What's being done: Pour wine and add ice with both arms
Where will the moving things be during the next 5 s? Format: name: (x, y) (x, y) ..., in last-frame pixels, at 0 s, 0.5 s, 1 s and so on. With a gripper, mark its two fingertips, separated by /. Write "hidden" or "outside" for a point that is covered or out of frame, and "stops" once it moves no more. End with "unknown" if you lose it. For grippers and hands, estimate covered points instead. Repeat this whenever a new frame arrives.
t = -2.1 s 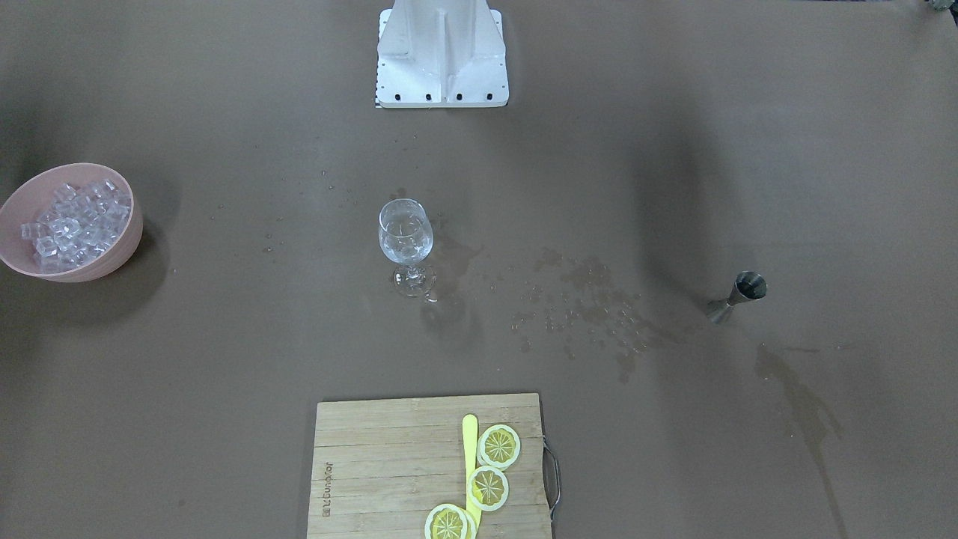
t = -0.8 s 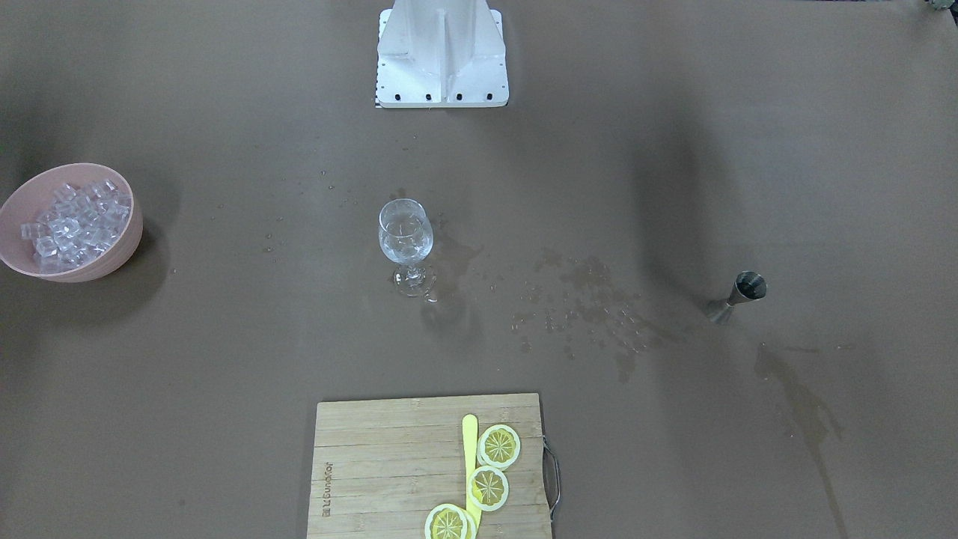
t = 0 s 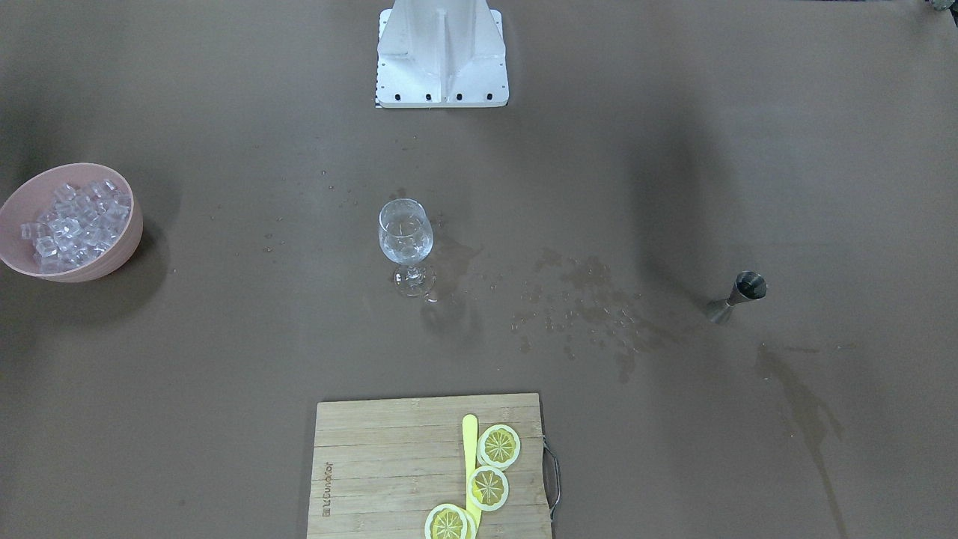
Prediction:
robot's left gripper: outside outside outside outside outside/(917, 157) (865, 177)/(811, 177) (792, 184)/(744, 194) (760, 204)/(712, 216) (743, 234)/(695, 248) (735, 252)/(688, 268) (748, 269)/(702, 287)

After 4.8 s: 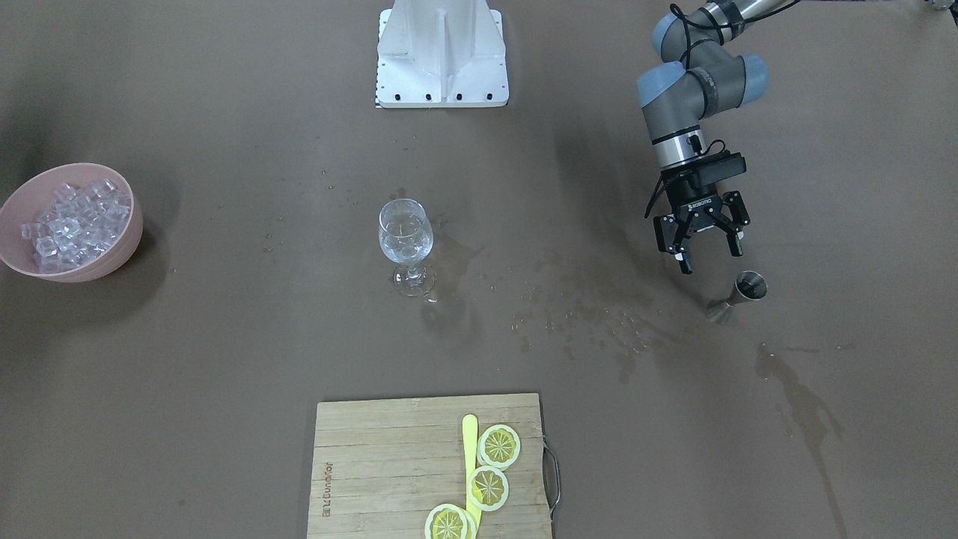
steel jigger: (738, 295) (738, 295) (738, 295) (738, 295) (738, 287) (738, 278) (738, 270) (618, 217) (528, 183) (469, 162) (445, 156)
robot's left gripper: (739, 259)/(692, 276) (753, 287)/(707, 308) (760, 298)/(715, 320) (760, 303)/(718, 324) (754, 312)/(728, 325) (748, 310)/(737, 315) (726, 285)/(713, 288) (605, 252)/(591, 253) (519, 210)/(505, 209) (461, 187)/(448, 184) (449, 181)/(436, 178)

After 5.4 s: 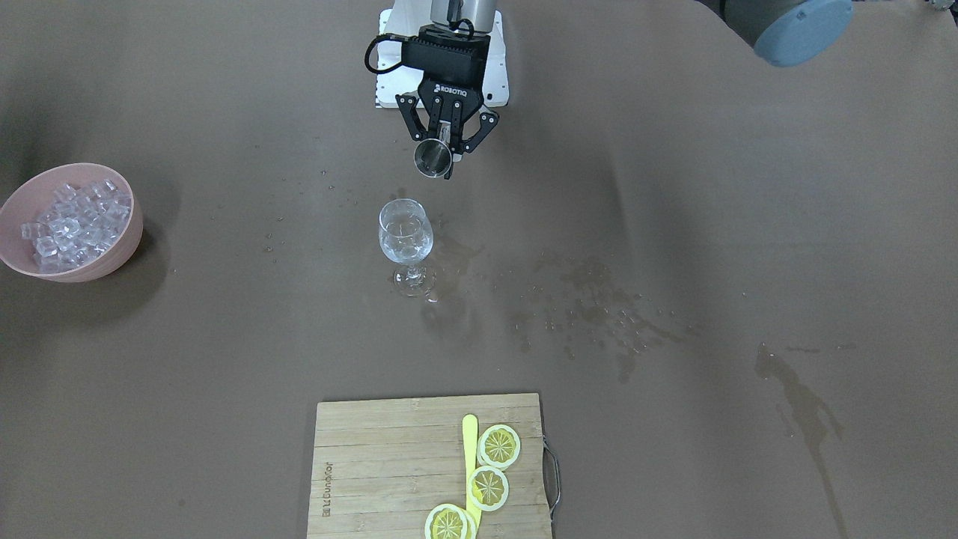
steel jigger: (439, 156) (417, 154) (413, 155) (412, 155) (414, 152) (412, 151) (412, 153) (469, 169) (527, 186) (585, 203) (641, 228)
robot's left gripper: (445, 177)/(432, 174) (430, 173)/(417, 170) (426, 172)/(414, 170) (438, 171)/(425, 168) (446, 163)/(433, 161) (430, 160)/(418, 158) (438, 158)/(426, 156) (441, 155)/(429, 153) (476, 176)/(462, 174) (585, 220)/(569, 219) (714, 264)/(699, 266)

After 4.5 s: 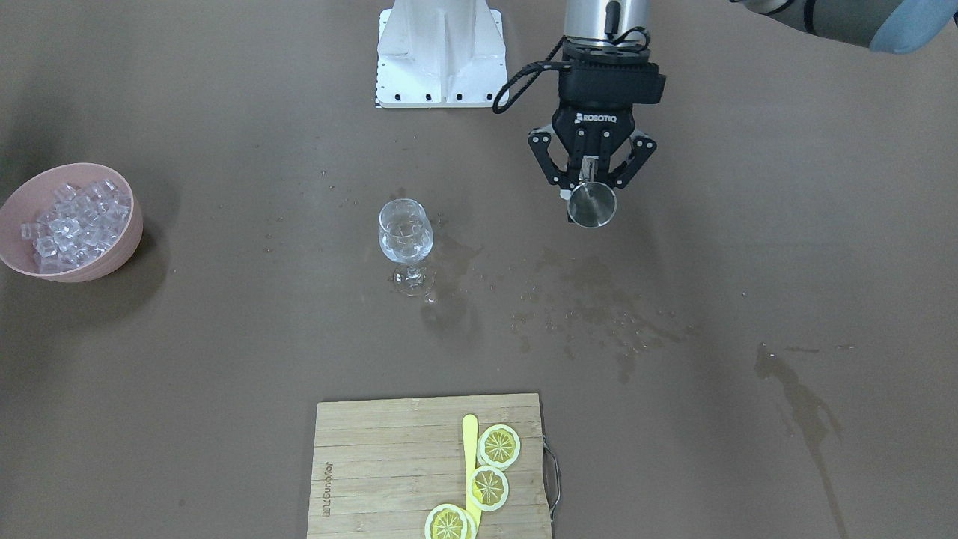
steel jigger: (587, 204) (642, 228) (698, 253) (726, 268) (724, 270) (719, 272) (714, 274) stops
robot's left gripper: (588, 222)/(572, 221) (717, 265)/(702, 267) (742, 290)/(731, 294) (732, 294)/(722, 298) (734, 296)/(724, 300) (729, 296)/(719, 300) (726, 295)/(716, 299) (732, 291)/(709, 300) (737, 273)/(692, 290) (729, 241)/(683, 253) (709, 204)/(660, 211)

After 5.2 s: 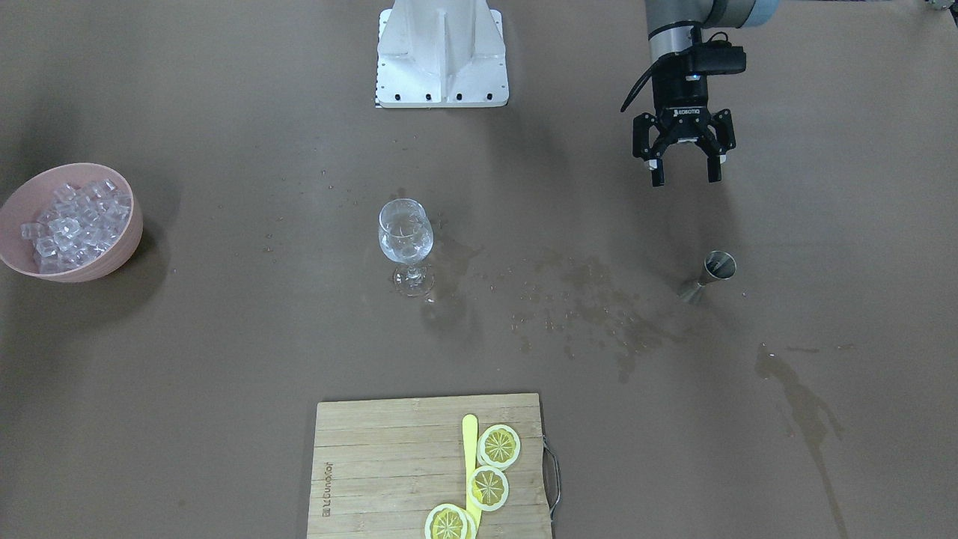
clear ice cube: (67, 229) (67, 229) (67, 229) (67, 229) (67, 229) (67, 229) (67, 229) (67, 229) (69, 230) (74, 232) (99, 231)
robot's left gripper: (714, 184)/(661, 188) (772, 181)/(708, 186) (869, 178)/(796, 178) outside/(892, 196) outside/(916, 208) outside/(917, 209) outside/(918, 211) outside/(919, 213) outside/(919, 214) outside/(931, 212) outside
robot's right gripper: outside outside (31, 203)/outside (70, 207)/(1, 221) (91, 209)/(26, 225) (86, 211)/(24, 228) (87, 218)/(34, 235) (90, 223)/(49, 236) (79, 227)/(63, 233) (63, 224)/(47, 231) (115, 230)/(99, 236)

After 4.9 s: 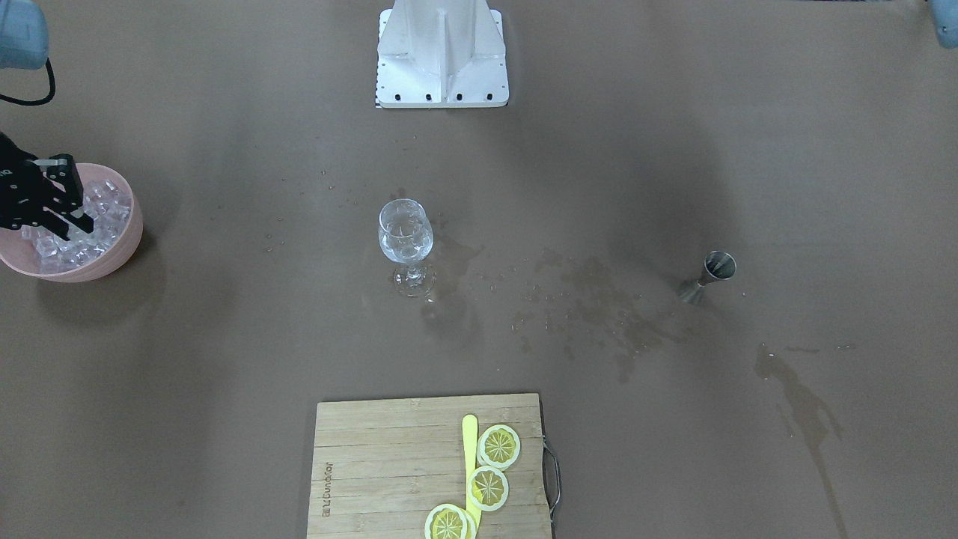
clear ice cube: (78, 234) (242, 213) (361, 200) (377, 203) (393, 206) (399, 225) (406, 243) stops
robot's right gripper: (98, 231)/(81, 237) (279, 212)/(263, 216) (382, 200)/(367, 204) (396, 203)/(381, 206) (406, 206)/(391, 209) (413, 207)/(383, 214) (405, 205)/(344, 219) (259, 234)/(194, 251) (62, 279)/outside outside outside

